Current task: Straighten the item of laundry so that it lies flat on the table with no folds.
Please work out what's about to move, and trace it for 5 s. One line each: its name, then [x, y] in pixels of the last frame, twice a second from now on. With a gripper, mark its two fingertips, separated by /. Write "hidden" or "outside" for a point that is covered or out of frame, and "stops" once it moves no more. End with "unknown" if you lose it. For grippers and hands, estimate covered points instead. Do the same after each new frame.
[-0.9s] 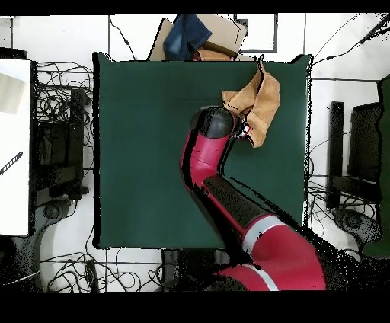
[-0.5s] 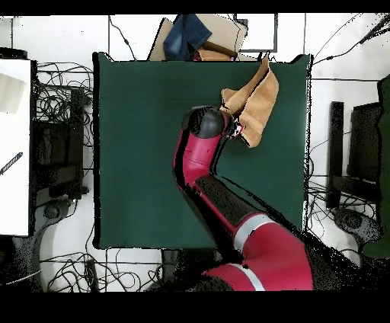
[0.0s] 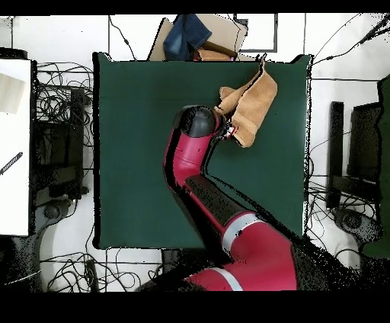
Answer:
tan towel: [248, 105] [243, 106] [241, 107] [237, 109] [233, 110] [230, 110] [228, 108] [234, 109] [238, 110] [239, 111] [233, 111]
robot gripper: [238, 130]/[236, 135] [230, 131]/[227, 136] [225, 132]/[222, 137] [215, 131]/[213, 136] [207, 127]/[205, 132] [202, 116]/[199, 121] [208, 102]/[206, 107] [228, 95]/[225, 99] [240, 98]/[237, 103] [235, 109]/[233, 113] [219, 121]/[216, 126]

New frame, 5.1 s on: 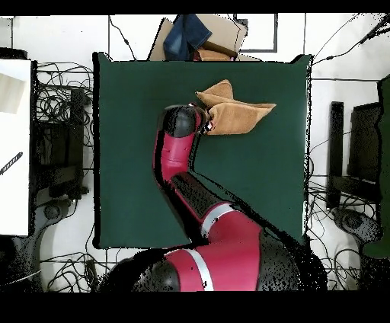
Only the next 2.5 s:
tan towel: [232, 112] [229, 113] [232, 117] [241, 128] [251, 140] [252, 141]
robot gripper: [214, 125]/[211, 130] [211, 132]/[208, 137] [232, 145]/[230, 150] [258, 161]/[255, 166] [268, 172]/[266, 177] [274, 171]/[272, 176]

